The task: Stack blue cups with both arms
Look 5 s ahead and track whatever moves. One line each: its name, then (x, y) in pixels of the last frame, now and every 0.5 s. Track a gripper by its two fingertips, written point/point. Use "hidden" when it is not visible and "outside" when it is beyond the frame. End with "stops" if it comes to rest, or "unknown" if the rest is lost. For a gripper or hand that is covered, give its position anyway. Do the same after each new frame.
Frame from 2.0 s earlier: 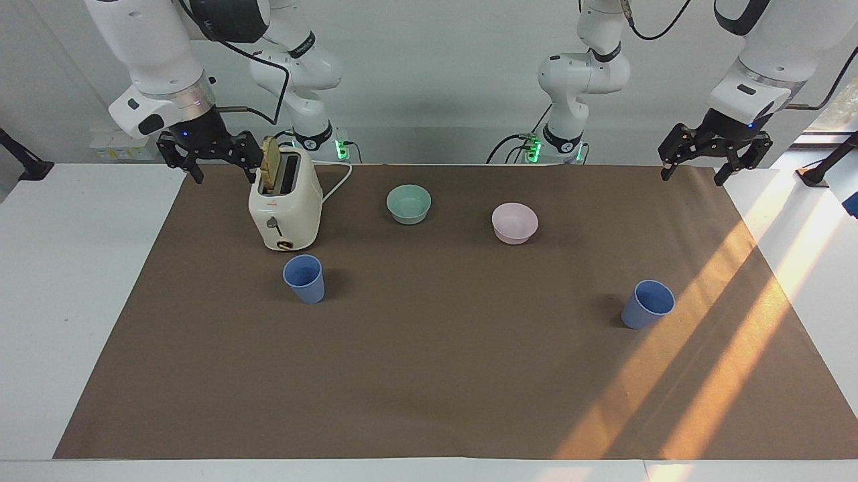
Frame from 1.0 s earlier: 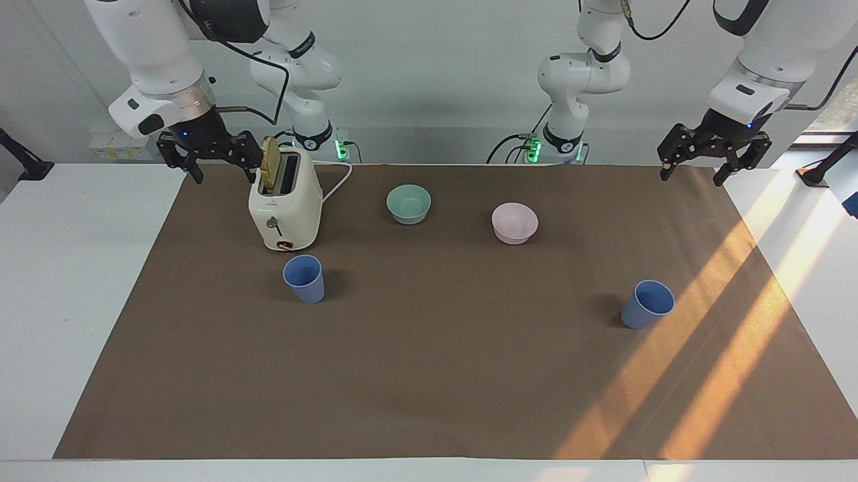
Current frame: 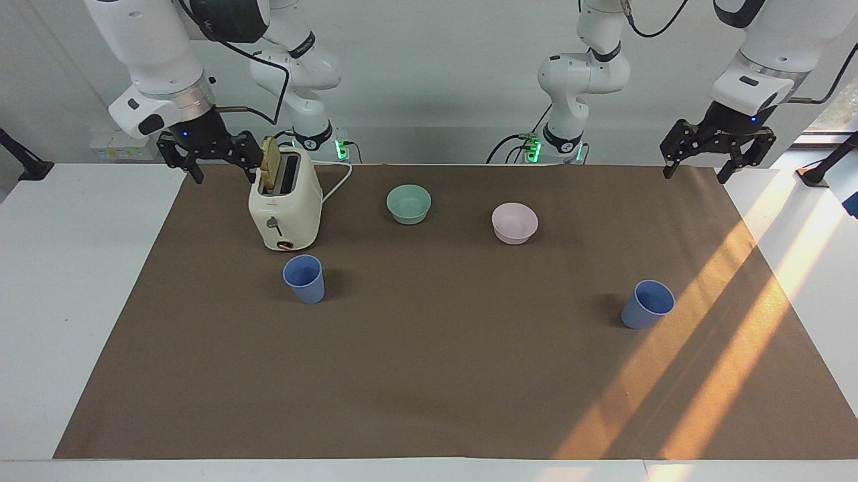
robot's left gripper: (670, 175)/(721, 179) (672, 176)/(723, 181) (677, 182)/(727, 187) (690, 186)/(741, 190) (691, 212)/(741, 215) (685, 256)/(732, 261) (667, 290)/(710, 298) (661, 305)/(702, 312) (649, 313)/(683, 318) (660, 316)/(663, 317) (654, 306)/(656, 307)

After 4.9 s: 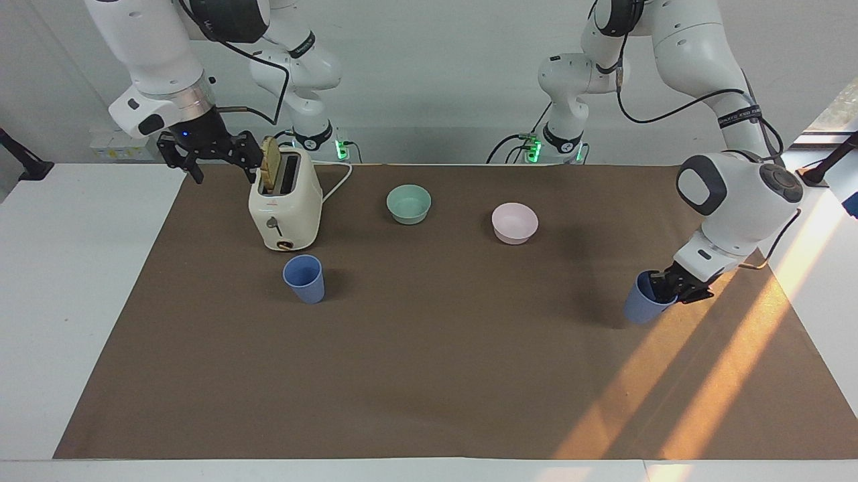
blue plastic cup: (650, 297) (579, 290) (500, 277) (460, 279) (453, 281) stops
robot's left gripper: (659, 308)/(661, 308) (589, 302)/(590, 302) (508, 287)/(510, 287) (463, 290)/(471, 291) (462, 280)/(500, 283) (531, 249)/(574, 248) (623, 228)/(670, 232) (670, 202)/(718, 206) (672, 202)/(720, 206) (670, 196)/(717, 200) (667, 188)/(715, 193)
robot's right gripper: (202, 180)/(251, 180) (202, 180)/(251, 180) (202, 180)/(251, 180) (202, 180)/(251, 180) (202, 180)/(251, 180) (202, 180)/(251, 180) (202, 180)/(251, 180) (206, 185)/(256, 184) (220, 220)/(267, 218) (246, 255)/(290, 252) (259, 273)/(300, 270)

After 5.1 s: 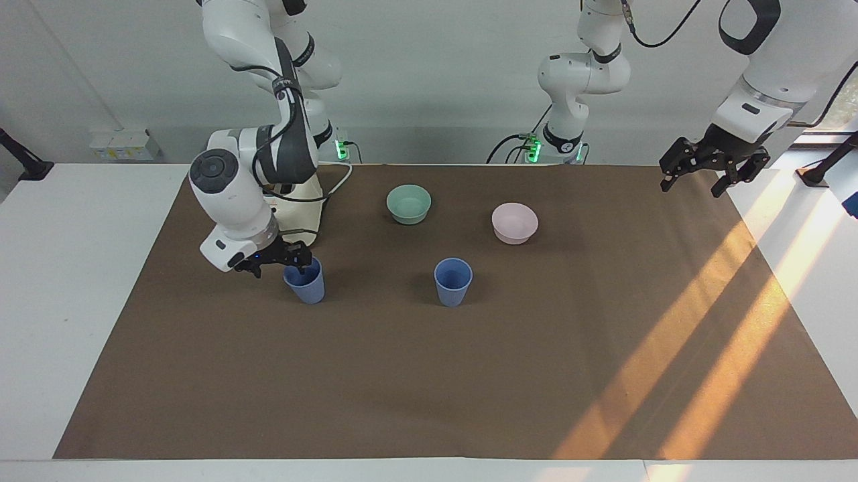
blue plastic cup: (304, 278) (304, 278) (308, 278) (332, 263) (410, 246) (458, 247) (455, 262) (454, 272) stops
robot's right gripper: (260, 274)/(301, 271) (272, 285)/(306, 282) (293, 285)/(296, 284) (315, 268)/(316, 268) (402, 248)/(403, 248) (440, 254)/(442, 254) (439, 266)/(440, 266) (433, 268)/(443, 267) (392, 255)/(434, 253) (266, 195)/(317, 190) (186, 192)/(238, 188)

